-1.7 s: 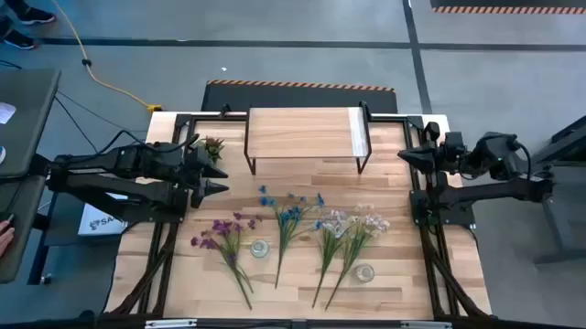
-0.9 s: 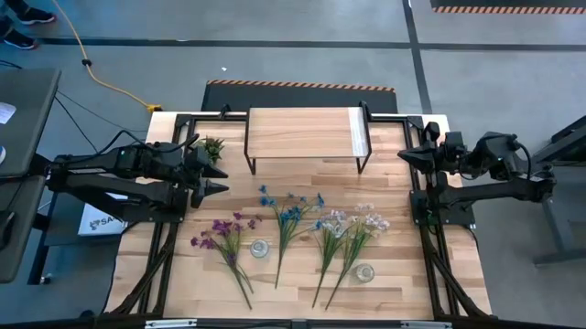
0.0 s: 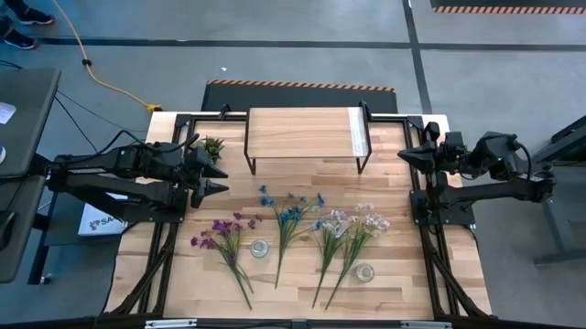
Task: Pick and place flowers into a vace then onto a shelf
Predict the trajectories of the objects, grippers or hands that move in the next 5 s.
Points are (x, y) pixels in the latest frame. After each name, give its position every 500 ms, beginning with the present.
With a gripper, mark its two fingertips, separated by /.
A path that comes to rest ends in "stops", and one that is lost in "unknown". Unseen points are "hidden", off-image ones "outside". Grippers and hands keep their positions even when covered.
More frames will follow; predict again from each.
robot's left gripper: (228, 176)/(229, 189) (232, 170)/(233, 183) (237, 161)/(237, 171) (238, 149)/(242, 159) (235, 147)/(236, 157) (220, 152)/(218, 165) (208, 178)/(206, 190) (209, 186)/(207, 199) (209, 189)/(207, 202) stops
robot's right gripper: (395, 153)/(395, 153) (396, 152)/(396, 152) (402, 139)/(402, 139) (410, 135)/(410, 135) (416, 145)/(416, 145) (406, 149)/(406, 149) (373, 163)/(373, 163) (349, 213)/(349, 213) (331, 230)/(331, 230) (318, 231)/(318, 231) (314, 232)/(314, 232)

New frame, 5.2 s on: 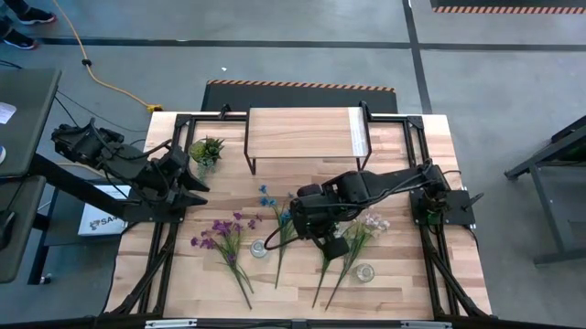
robot's right gripper: (310, 233)/(310, 233) (307, 236)/(307, 236) (307, 236)/(306, 236) (307, 236)/(307, 236) (306, 242)/(306, 242) (305, 245)/(305, 245) (293, 247)/(293, 247) (289, 253)/(289, 253) (312, 257)/(312, 257) (322, 265)/(322, 265) (325, 270)/(325, 270)

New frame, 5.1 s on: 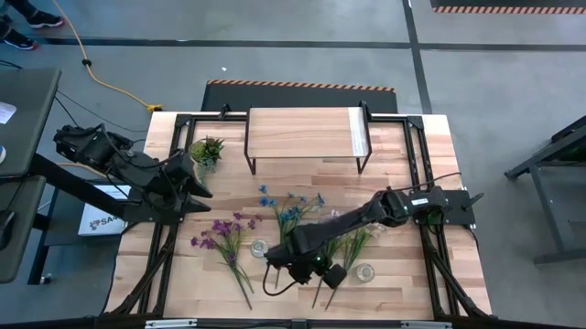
white flower bunch: (330, 249) (330, 249) (330, 249) (330, 249) (330, 249) (333, 249) (334, 248) (329, 238) (329, 236) (325, 230) (322, 223)
pinkish-white flower bunch: (357, 245) (357, 245) (357, 245) (357, 245) (357, 245) (359, 247) (359, 248) (358, 245) (353, 243) (349, 239) (345, 235)
robot's right gripper: (325, 270)/(325, 270) (326, 267)/(322, 263) (327, 266)/(321, 261) (326, 273)/(320, 269) (329, 273)/(323, 268) (326, 271)/(325, 270) (327, 267)/(326, 267) (321, 254)/(321, 254) (315, 254)/(315, 254) (311, 246)/(311, 246) (308, 240)/(308, 240)

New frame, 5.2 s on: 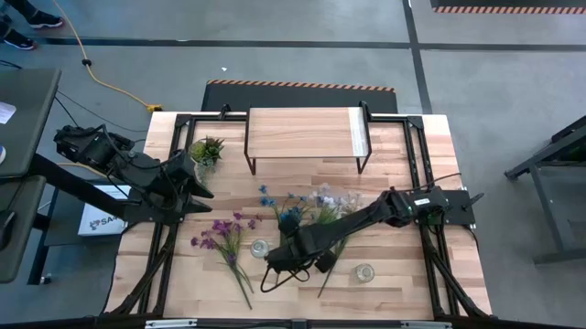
white flower bunch: (321, 220) (322, 214) (323, 211) (323, 207) (324, 196) (326, 198) (331, 209) (333, 209) (330, 193) (327, 171) (328, 142)
pinkish-white flower bunch: (343, 233) (342, 231) (340, 230) (339, 230) (337, 228) (333, 227) (329, 227) stops
robot's left gripper: (214, 197)/(212, 211) (214, 197)/(212, 211) (214, 196)/(213, 210) (214, 196)/(213, 210) (216, 196)/(214, 210) (216, 196)/(214, 210) (216, 197)/(213, 211) (216, 197)/(213, 211) (222, 201)/(221, 216) (226, 203)/(225, 217) (229, 203)/(227, 217)
robot's right gripper: (307, 238)/(307, 238) (305, 230)/(305, 230) (305, 223)/(305, 223) (305, 221)/(305, 221) (303, 214)/(303, 214) (305, 213)/(305, 213) (316, 219)/(316, 219) (316, 222)/(316, 222) (312, 214)/(312, 214) (304, 191)/(304, 191) (303, 163)/(303, 163)

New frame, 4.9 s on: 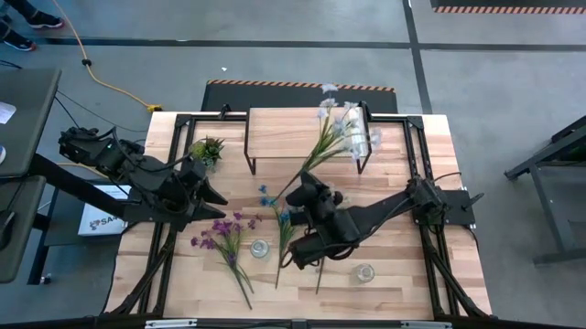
robot's left gripper: (228, 203)/(226, 217) (231, 198)/(229, 212) (249, 198)/(247, 213) (259, 185)/(263, 202) (270, 180)/(274, 195) (277, 186)/(282, 200) (282, 188)/(288, 201) (286, 187)/(292, 200) (289, 189)/(292, 198) (290, 195)/(291, 197) (290, 197)/(291, 200)

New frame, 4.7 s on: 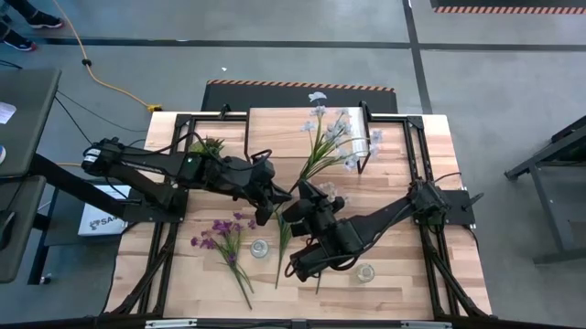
white flower bunch: (324, 152) (324, 152) (322, 152) (321, 145) (320, 138) (315, 127) (278, 106) (253, 121) (237, 133) (223, 142) (218, 138)
robot's left gripper: (290, 197)/(291, 199) (290, 197)/(291, 199) (290, 197)/(291, 199) (291, 195)/(291, 197) (290, 190)/(291, 192) (289, 174)/(290, 176) (267, 157)/(268, 159) (246, 173)/(246, 176) (232, 181)/(232, 185) (230, 180)/(231, 184) (227, 174)/(227, 178)
robot's right gripper: (300, 177)/(300, 177) (300, 177)/(300, 177) (299, 178)/(299, 178) (298, 179)/(295, 179) (298, 183)/(294, 183) (301, 201)/(298, 201) (299, 204)/(298, 201) (291, 190)/(292, 184) (291, 172)/(294, 164) (264, 180)/(265, 171) (259, 183)/(259, 173)

